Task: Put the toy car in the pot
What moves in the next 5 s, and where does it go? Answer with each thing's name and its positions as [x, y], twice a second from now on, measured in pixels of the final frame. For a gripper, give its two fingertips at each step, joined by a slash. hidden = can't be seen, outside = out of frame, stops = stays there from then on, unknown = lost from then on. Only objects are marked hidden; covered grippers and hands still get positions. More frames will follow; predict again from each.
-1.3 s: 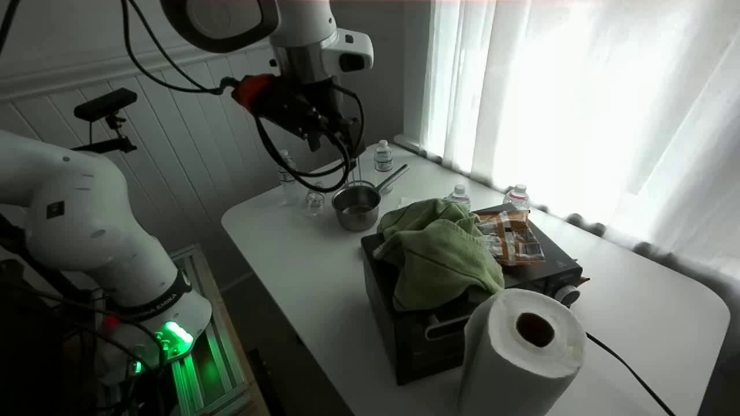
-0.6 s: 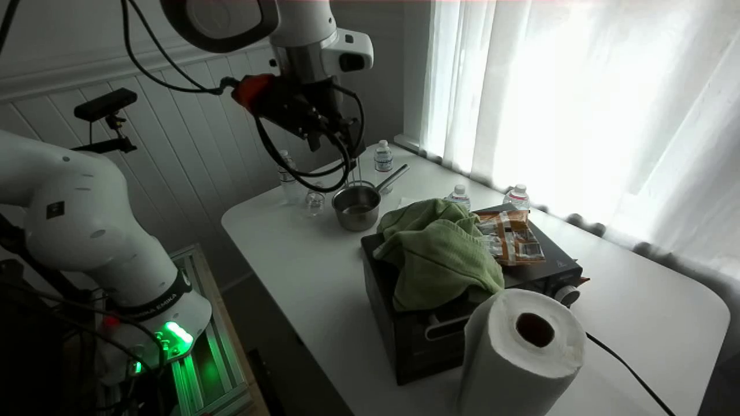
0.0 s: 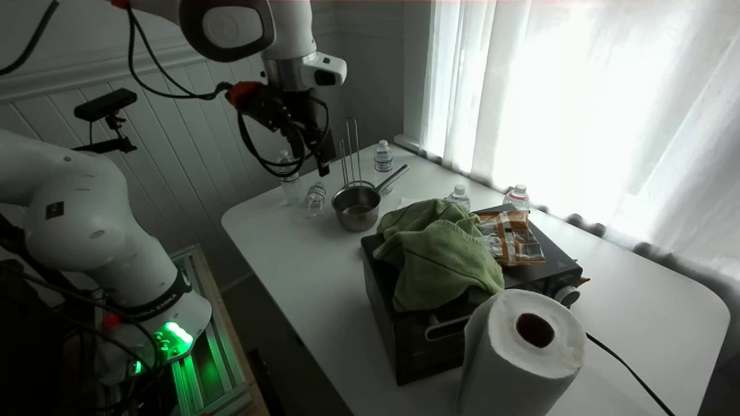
gripper: [325, 174]/[301, 158] [312, 197]/[300, 180] [322, 221]/[314, 201] [331, 238]/[326, 219] [337, 242]/[332, 222] [346, 243]/[344, 222] [361, 251]/[360, 230] [366, 250]/[365, 229] [371, 250]/[370, 233] [373, 247]/[373, 240] [378, 238]/[377, 231]

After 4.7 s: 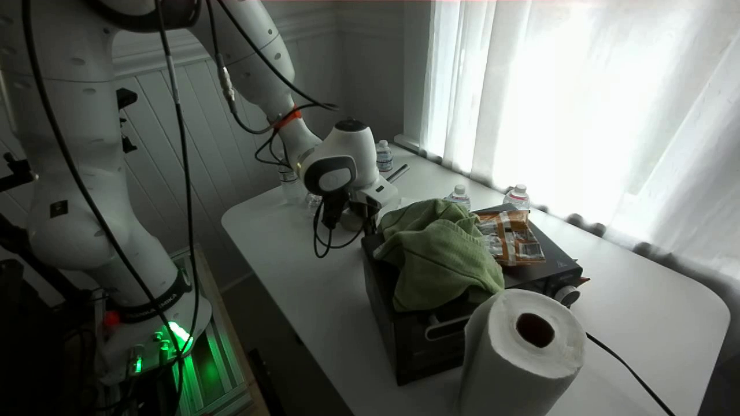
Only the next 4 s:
blue toy car: hidden [383, 217] [376, 200] [356, 185] [350, 189] [351, 199] [354, 209] stops
gripper: [374, 246]/[373, 240] [381, 228]/[380, 222] [373, 202]/[371, 196] [351, 185]/[349, 179] [348, 191]/[345, 186] [351, 204]/[348, 198] [353, 209]/[347, 197] [358, 198]/[348, 181] [357, 180]/[344, 163]

